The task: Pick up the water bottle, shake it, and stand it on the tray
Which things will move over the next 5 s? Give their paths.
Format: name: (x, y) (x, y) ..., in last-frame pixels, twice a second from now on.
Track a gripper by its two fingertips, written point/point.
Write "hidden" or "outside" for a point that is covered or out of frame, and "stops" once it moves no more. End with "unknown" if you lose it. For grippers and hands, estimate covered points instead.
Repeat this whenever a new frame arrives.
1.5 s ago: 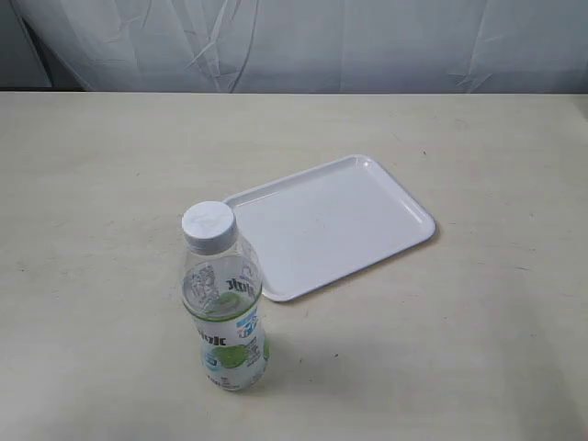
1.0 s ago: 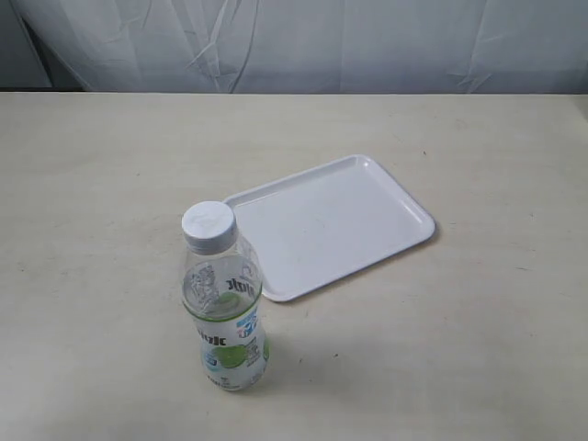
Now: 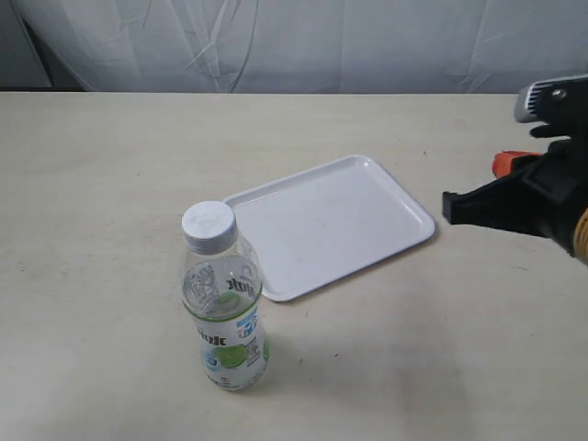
clear water bottle with white cap: (224, 300) (224, 300) (224, 300) (224, 300) (224, 300) (224, 300) (223, 301) (222, 301) (328, 171) (340, 133) (300, 155)
robot's right gripper: (494, 162)/(494, 162) (393, 220)/(393, 220) (372, 242)/(372, 242) (322, 294)/(344, 279) (271, 366)/(346, 282) (212, 347)/(291, 261) (175, 341)/(253, 257) (190, 339)/(241, 281) (351, 132)/(431, 113) (300, 204)/(370, 159) (302, 184)/(375, 156)

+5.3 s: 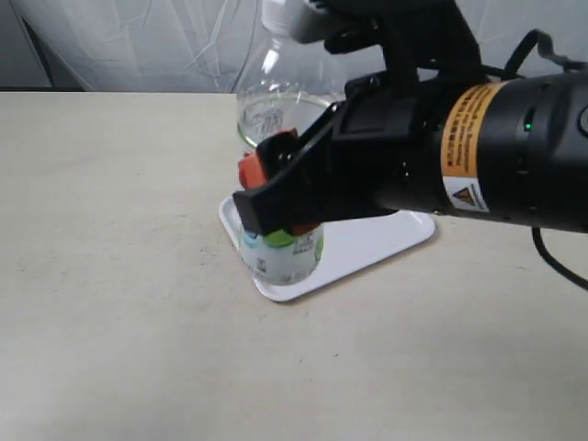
clear water bottle with white cap: (288, 143) (321, 118) (342, 105) (351, 140) (349, 159) (341, 148) (333, 136) (316, 168) (331, 175) (349, 172) (363, 169)
robot's right gripper: (246, 170)/(322, 135) (271, 149)/(351, 122) (322, 203)/(396, 171) (300, 111)/(383, 83) (402, 142)/(484, 110) (328, 107)/(398, 79) (315, 133)/(363, 122) (294, 188)/(333, 163) (297, 188)/(351, 156) (326, 192)/(395, 163) (388, 193)/(393, 191)

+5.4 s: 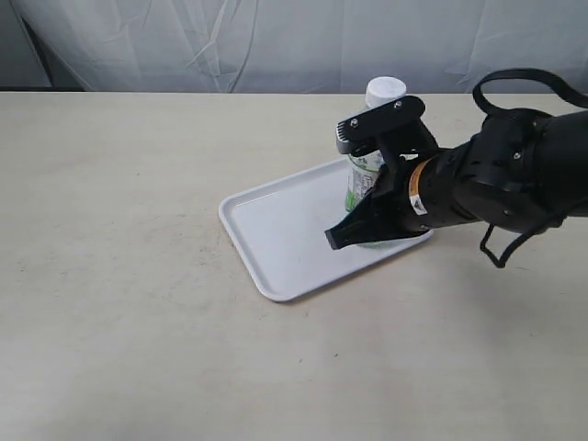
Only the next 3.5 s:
robot's right gripper: (368, 215)/(370, 214) (409, 229)/(411, 229) (502, 344)/(505, 344) (578, 276)/(580, 276) outside outside stops

